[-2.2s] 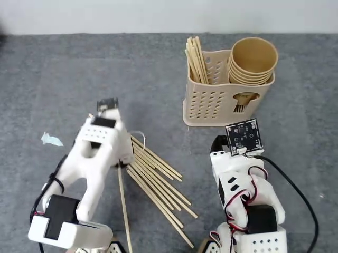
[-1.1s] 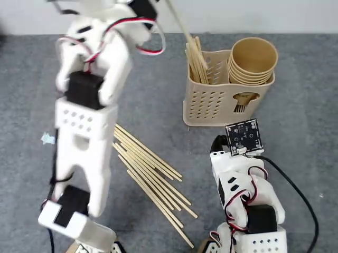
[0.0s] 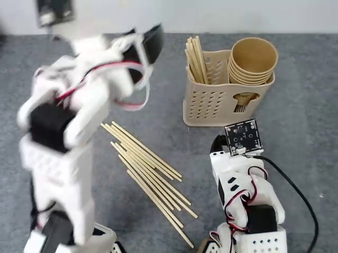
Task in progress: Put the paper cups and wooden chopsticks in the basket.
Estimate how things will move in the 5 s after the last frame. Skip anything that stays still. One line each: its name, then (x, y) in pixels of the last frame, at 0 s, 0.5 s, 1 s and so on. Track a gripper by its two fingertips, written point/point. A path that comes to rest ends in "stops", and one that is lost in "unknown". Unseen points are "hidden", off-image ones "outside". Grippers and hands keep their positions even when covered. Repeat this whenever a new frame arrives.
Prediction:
wooden chopstick: (147, 149) (147, 149) (147, 149) (147, 149) (147, 149) (146, 150) (151, 142) (156, 135) hidden (218, 16) (218, 32)
wooden chopstick: (146, 153) (146, 153) (146, 153) (146, 153) (147, 153) (148, 154) (151, 155) (153, 156) stops
left gripper: (135, 28)/(160, 24) (108, 72)/(130, 68) (81, 115)/(99, 112) (59, 152)/(75, 149) (57, 158)/(72, 154) (55, 164)/(70, 160) stops
right gripper: (219, 136)/(227, 136) (191, 141)/(200, 138) (164, 146)/(172, 141) (141, 150)/(150, 142) (141, 149)/(148, 143) (140, 149)/(146, 144) (145, 141)/(149, 137) (149, 133)/(153, 130) (168, 89)/(173, 86) (200, 24)/(206, 23) (214, 22)/(221, 21)

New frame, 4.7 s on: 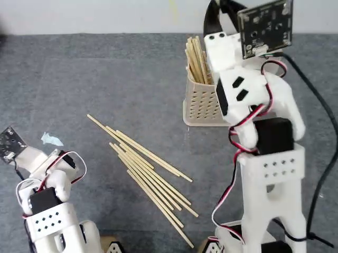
wooden chopstick: (218, 16) (218, 42) (199, 73) (199, 73) (199, 73) (199, 73) (199, 73) (199, 73) hidden (199, 73) (199, 73)
wooden chopstick: (154, 156) (154, 156) (154, 156) (154, 156) (154, 156) (154, 156) (158, 157) (165, 136) (186, 60) (215, 27) (209, 52)
wooden chopstick: (143, 151) (143, 151) (143, 151) (143, 151) (143, 151) (143, 151) (148, 154) (152, 155) stops
right gripper: (214, 0)/(221, 0) (214, 36)/(221, 35) (190, 73)/(214, 64) (157, 135)/(172, 126) (143, 157)/(154, 148) (142, 152)/(150, 146) (145, 152)/(149, 148) (156, 133)/(159, 130) (183, 65)/(189, 62) (210, 12)/(217, 11) (216, 13)/(236, 9)

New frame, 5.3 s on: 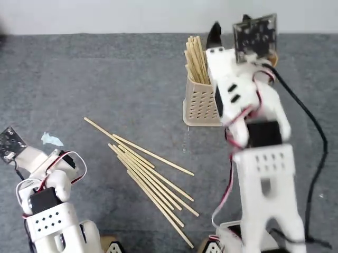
wooden chopstick: (162, 184) (162, 184) (162, 184) (162, 184) (162, 184) (163, 183) (159, 187) (157, 191) stops
wooden chopstick: (147, 177) (147, 177) (147, 177) (147, 177) (147, 177) (147, 177) (146, 179) (145, 181) (139, 184) (137, 165) (150, 109)
wooden chopstick: (142, 176) (142, 176) (142, 176) (142, 176) (142, 176) (142, 176) (140, 178) (139, 179) (135, 182) (136, 179) (137, 178)
wooden chopstick: (151, 191) (151, 191) (151, 191) (151, 191) (151, 191) (151, 191) (149, 193) (148, 195) (142, 199) stops
wooden chopstick: (160, 209) (160, 209) (160, 209) (160, 209) (160, 209) (160, 209) (159, 209) (159, 210) (128, 237) (120, 244) (120, 244)
left gripper: (55, 164)/(70, 160) (64, 169)/(78, 163) (69, 161)/(83, 154) (94, 161)/(107, 155) (107, 164)/(124, 157) (110, 162)/(129, 156) (112, 161)/(126, 158) (113, 163)/(125, 161) (118, 161)/(125, 160) (119, 137)/(125, 137) (131, 84)/(136, 84)
right gripper: (217, 22)/(246, 15) (205, 128)/(222, 123) (201, 149)/(212, 144) (201, 149)/(212, 144) (201, 149)/(212, 144) (201, 149)/(212, 144) (201, 149)/(212, 144) (201, 149)/(212, 144) (201, 149)/(212, 144) (201, 149)/(212, 144) (213, 144)/(224, 141)

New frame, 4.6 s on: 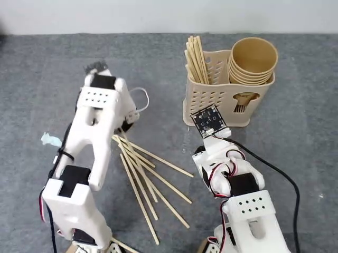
wooden chopstick: (155, 174) (155, 174) (155, 174) (155, 174) (155, 174) (155, 174) (155, 174) (155, 174) (154, 175) (143, 176) (155, 127)
wooden chopstick: (157, 191) (157, 191) (157, 191) (157, 191) (157, 191) (157, 191) (157, 191) (157, 191) (157, 190) (144, 183) (143, 184)
wooden chopstick: (137, 160) (153, 96) (169, 31) (185, 40) (201, 66) (206, 73) stops
wooden chopstick: (137, 178) (137, 178) (137, 178) (137, 178) (137, 178) (137, 178) (137, 178) (137, 178) (136, 180) (129, 208) (129, 208)
wooden chopstick: (139, 199) (139, 199) (139, 199) (139, 199) (139, 199) (139, 199) (139, 199) (139, 199) (138, 200) (110, 211) (110, 212)
wooden chopstick: (120, 244) (120, 244) (120, 244) (120, 244) (120, 244) (120, 244) (120, 244) (120, 244) (120, 243) (118, 230) (118, 229)
left gripper: (119, 132)/(125, 131) (134, 72)/(139, 72) (149, 12)/(153, 12) (160, 8)/(173, 6) (170, 19)/(194, 13) (134, 49)/(153, 44) (113, 117)/(133, 111) (112, 150)/(132, 142) (117, 153)/(128, 148) (121, 149)/(127, 146) (129, 90)/(134, 86)
right gripper: (201, 149)/(212, 144) (216, 143)/(227, 140) (230, 137)/(242, 136) (233, 136)/(245, 135) stops

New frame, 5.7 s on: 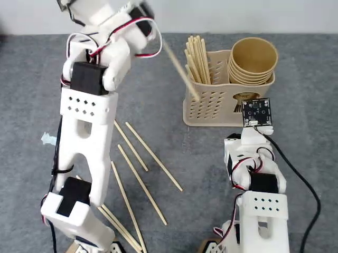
wooden chopstick: (154, 156) (154, 156) (154, 156) (154, 156) (154, 156) (154, 156) (154, 156) hidden hidden hidden (161, 161)
wooden chopstick: (125, 137) (125, 137) (125, 137) (125, 137) (125, 137) (125, 137) (125, 137) (125, 137) (124, 138) (122, 146) (128, 150)
wooden chopstick: (173, 58) (188, 63) (203, 67) (215, 71) stops
left gripper: (138, 6)/(144, 3) (152, 3)/(165, 2) (166, 0)/(186, 0) (126, 17)/(151, 8) (71, 82)/(91, 76) (64, 119)/(81, 112) (59, 146)/(74, 139) (58, 159)/(73, 153) (58, 170)/(71, 164) stops
right gripper: (233, 135)/(245, 134) (233, 135)/(245, 134) (233, 135)/(245, 134) (233, 135)/(245, 134) (212, 142)/(225, 139) (178, 152)/(191, 144) (153, 157)/(166, 147) (141, 156)/(155, 145) (132, 156)/(146, 144) (135, 155)/(144, 147) (143, 148)/(146, 145)

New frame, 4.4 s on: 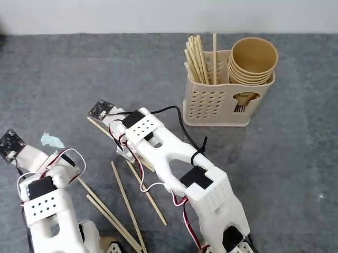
wooden chopstick: hidden (157, 164) (179, 150) hidden (211, 45) (207, 54) (202, 72) stops
wooden chopstick: (121, 144) (128, 150) (128, 150) (128, 150) (128, 150) (128, 150) (128, 150) (128, 150) hidden hidden (124, 157)
left gripper: (58, 170)/(71, 164) (58, 171)/(71, 166) (58, 171)/(71, 166) (58, 171)/(71, 166) (58, 171)/(71, 166) (58, 171)/(71, 166) (56, 172)/(69, 166) (52, 173)/(64, 168) stops
right gripper: (134, 156)/(145, 147) (139, 152)/(143, 148) (155, 134)/(159, 131) (186, 77)/(192, 74) (202, 24)/(210, 22) (199, 26)/(216, 21) (174, 84)/(195, 74) (142, 162)/(155, 150) (133, 179)/(145, 166) (134, 181)/(145, 167) (136, 178)/(143, 169)

